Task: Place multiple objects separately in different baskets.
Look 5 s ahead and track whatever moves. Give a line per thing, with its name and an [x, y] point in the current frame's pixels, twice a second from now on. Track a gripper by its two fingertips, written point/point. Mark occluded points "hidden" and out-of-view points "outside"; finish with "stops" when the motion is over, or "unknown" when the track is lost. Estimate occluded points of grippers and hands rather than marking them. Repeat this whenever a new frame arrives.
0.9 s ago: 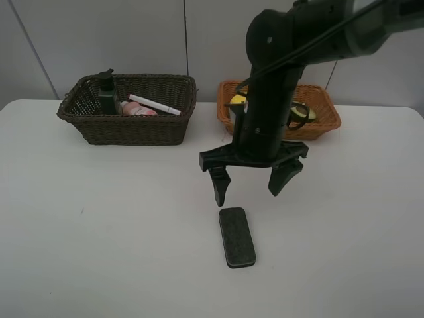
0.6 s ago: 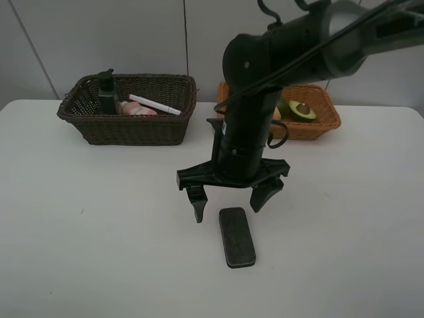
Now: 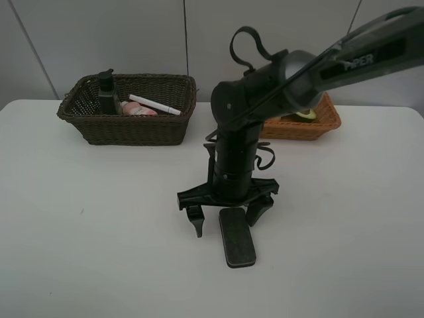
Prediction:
black rectangular eraser: [237, 237] [237, 237] [229, 221] [192, 133] [163, 80] [161, 100] stops
black robot gripper: [199, 237]/[250, 226] [205, 242]/[253, 230] [213, 219]/[240, 210] [179, 137]/[202, 131] [153, 72]/[178, 67] [208, 34]/[248, 30] [327, 33]/[375, 25] outside outside outside outside

